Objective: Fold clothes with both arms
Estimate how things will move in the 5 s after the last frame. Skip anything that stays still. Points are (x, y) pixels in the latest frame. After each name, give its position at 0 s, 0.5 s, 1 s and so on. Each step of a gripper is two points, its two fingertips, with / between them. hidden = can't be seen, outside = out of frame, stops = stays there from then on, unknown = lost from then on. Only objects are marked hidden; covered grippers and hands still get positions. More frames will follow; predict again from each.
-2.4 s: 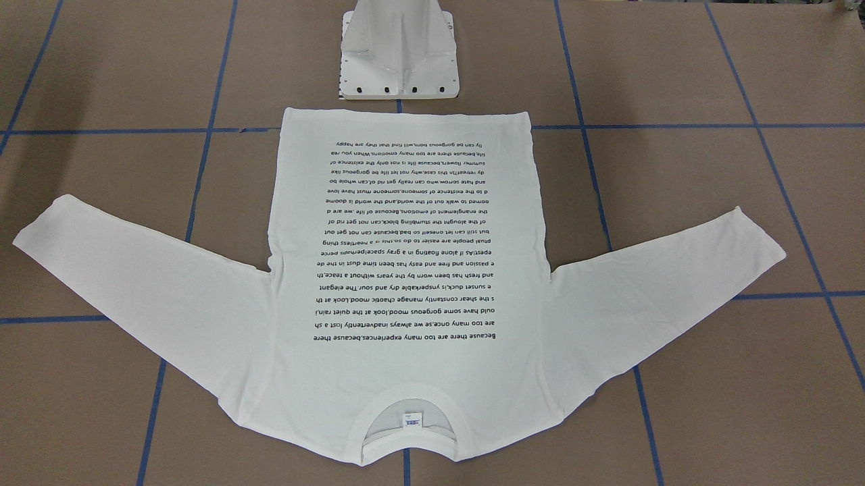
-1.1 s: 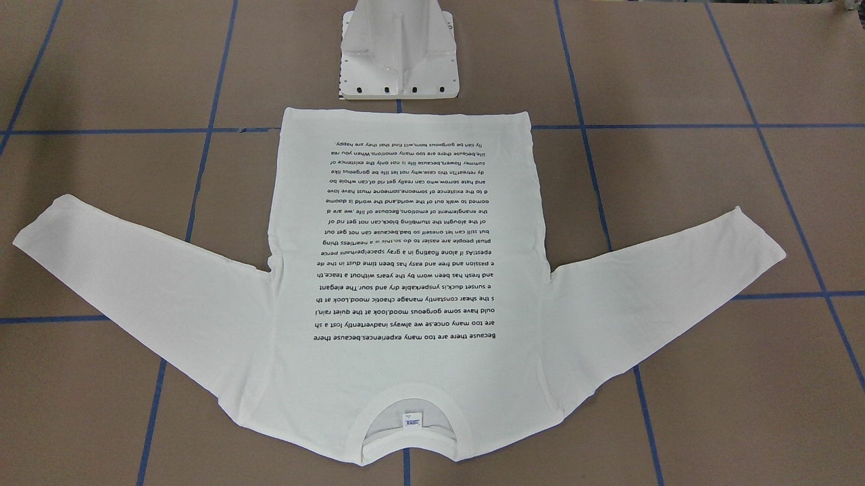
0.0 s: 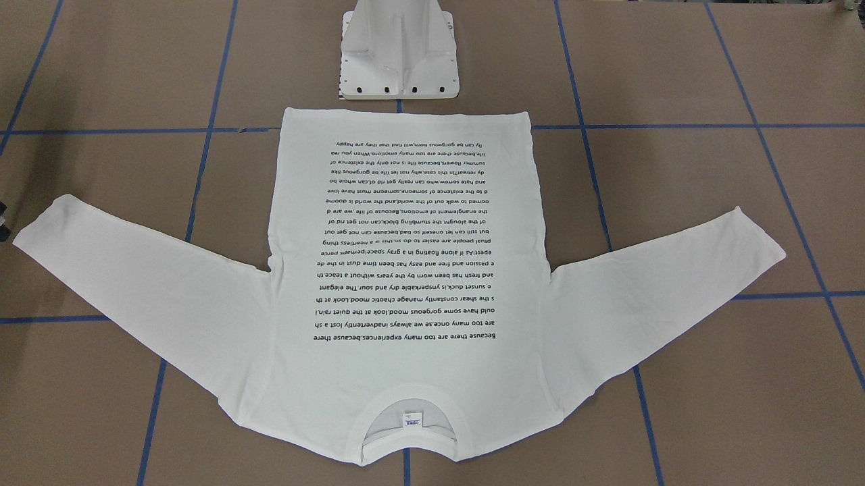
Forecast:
white long-sleeve shirt with black text: (403, 292) (403, 292) (403, 292) (403, 292) (403, 292) (402, 292) (402, 292) (411, 292) (425, 293) (437, 293) (446, 293)
robot's right gripper: (5, 239)/outside (38, 236)/outside (40, 231)/(8, 235) (40, 233)/(13, 236) (37, 235)/(14, 238) (26, 237)/(24, 237) (9, 236)/(8, 237) (25, 237)/(24, 237) (126, 243)/(125, 243) (314, 261)/(313, 261) (470, 285)/(469, 285)

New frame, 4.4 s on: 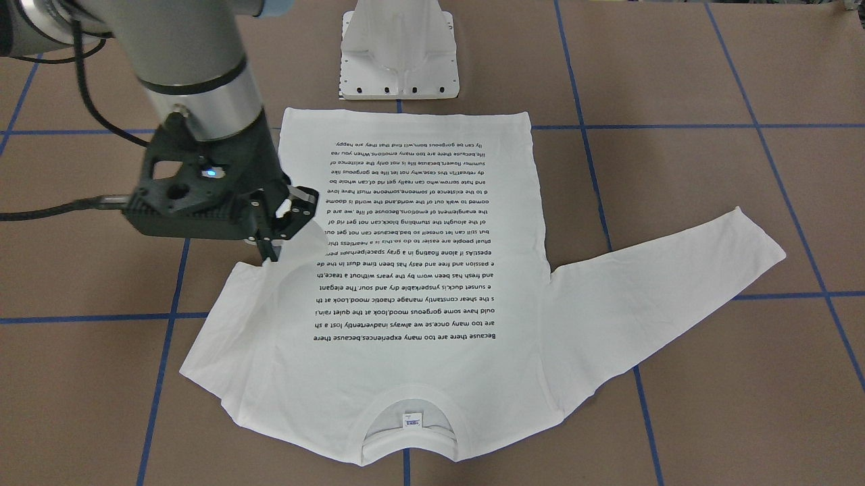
robot's left gripper: outside outside outside outside outside outside outside/(844, 178) (854, 210)/(797, 188) (813, 221)/(766, 197) (770, 221)/(729, 195) (764, 222)/(727, 198)
robot's right gripper: (270, 256)/(269, 256) (450, 284)/(449, 284) (508, 277)/(507, 277) (539, 279)/(537, 278) (577, 282)/(530, 276) (549, 305)/(479, 294) (413, 340)/(342, 335) (224, 322)/(153, 331) (112, 268)/(46, 278) (88, 243)/(24, 252) (82, 238)/(19, 246)

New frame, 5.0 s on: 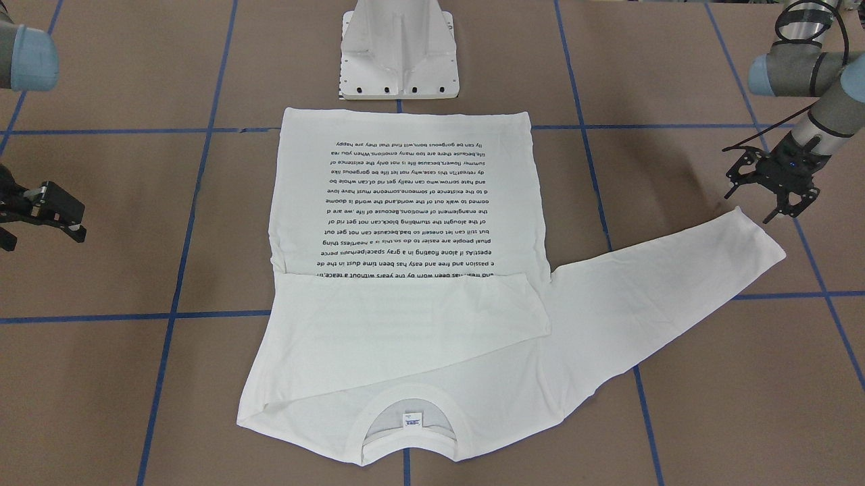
white long-sleeve shirt with black text: (446, 293) (446, 293) (446, 293) (445, 293) (442, 294) (436, 295) (424, 293) (411, 291) stops
robot's left gripper: (764, 221)/(727, 198) (758, 223)/(729, 204) (741, 218)/(737, 216) (735, 221)/(734, 221) (749, 257)/(748, 257) (688, 296)/(687, 295) (487, 284)/(486, 283) (350, 242)/(349, 241) (329, 237)/(316, 228) (370, 248)/(326, 218) (488, 270)/(444, 236)
robot's right gripper: (82, 238)/(19, 246) (80, 237)/(16, 244) (81, 236)/(17, 244) (81, 235)/(17, 244) (81, 235)/(17, 243) (81, 235)/(17, 243) (81, 236)/(17, 244) (78, 236)/(15, 243) (79, 237)/(15, 244) (113, 238)/(48, 250) (222, 236)/(163, 252)

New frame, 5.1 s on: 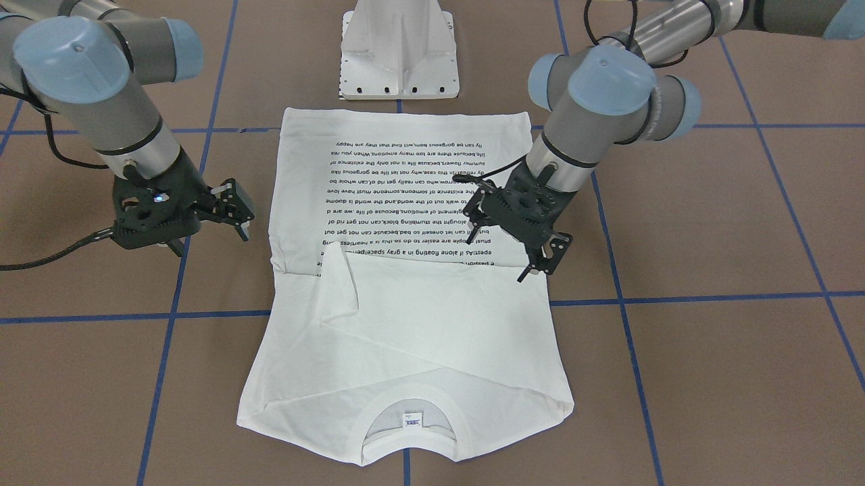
robot's left gripper: (516, 277)/(470, 242) (592, 287)/(546, 248) (598, 287)/(552, 248) (598, 287)/(552, 248) (599, 288)/(553, 249) (600, 287)/(554, 249) (614, 259)/(565, 226) (602, 170)/(555, 146) (545, 116)/(506, 100) (525, 120)/(497, 111) (533, 128)/(507, 121)
robot's right gripper: (243, 238)/(184, 252) (329, 266)/(274, 276) (362, 263)/(313, 271) (356, 265)/(308, 273) (338, 268)/(291, 276) (266, 267)/(215, 277) (271, 231)/(216, 241) (308, 162)/(257, 165) (329, 103)/(285, 106) (323, 96)/(282, 100) (321, 97)/(280, 102)

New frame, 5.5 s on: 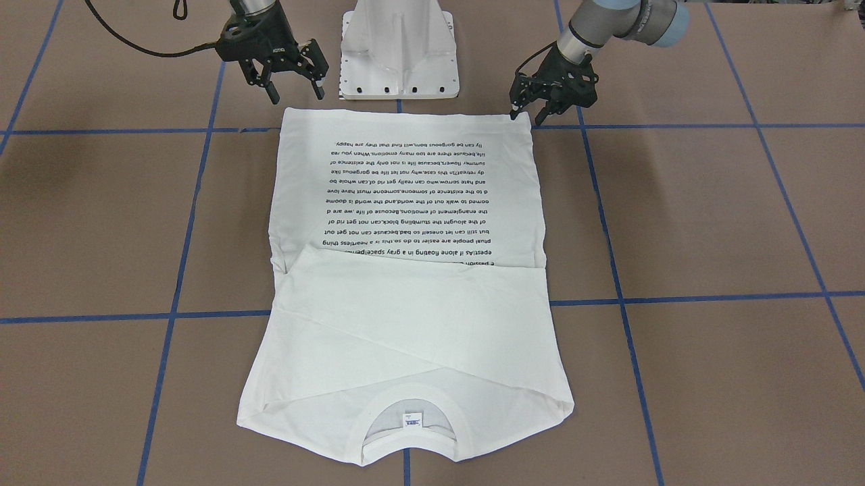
robot's left gripper: (535, 125)/(512, 119) (526, 122)/(512, 119) (519, 120)/(517, 119) (510, 107)/(509, 107) stops
robot's right gripper: (321, 99)/(280, 103) (321, 100)/(280, 104) (320, 101)/(279, 104) (311, 100)/(272, 102) (301, 113)/(275, 112) (300, 114)/(274, 112) (300, 110)/(276, 109) (296, 113)/(277, 112) (295, 113)/(276, 112) (302, 112)/(283, 110) (302, 114)/(283, 113)

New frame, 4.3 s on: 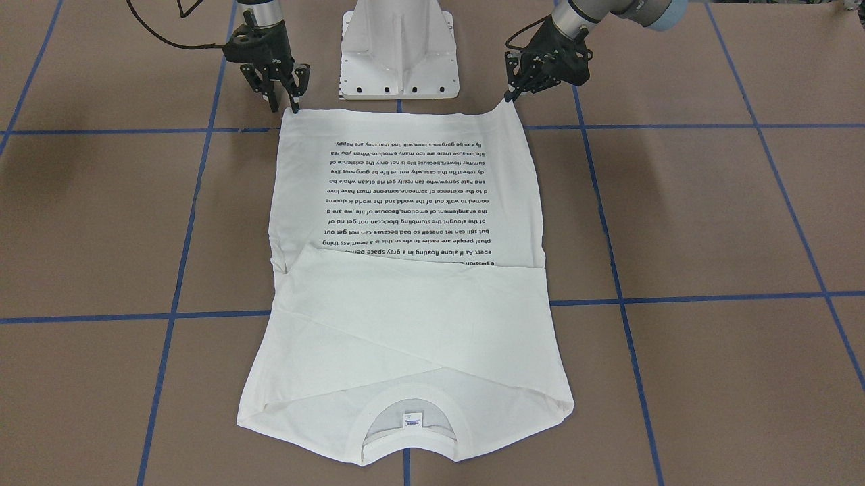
white long-sleeve shirt with black text: (407, 289) (407, 289) (407, 287) (408, 283) (416, 213) (423, 177) (430, 196) (438, 223) (446, 250) (450, 263) (450, 263)
robot's left gripper: (507, 102)/(506, 101) (508, 102)/(507, 102) (507, 102)/(506, 101) (506, 92)/(505, 91) outside outside (575, 91)/(574, 91) (569, 174)/(567, 173) (603, 248)/(601, 248) (611, 286)/(610, 285) (612, 287)/(604, 285)
robot's right gripper: (297, 113)/(277, 111) (303, 113)/(284, 111) (299, 116)/(285, 115) (290, 115)/(288, 115) (263, 42)/(261, 42) (264, 33)/(263, 33) (269, 100)/(267, 100) (280, 186)/(278, 186) (313, 245)/(311, 245) (311, 283)/(309, 283) (318, 302)/(308, 301)

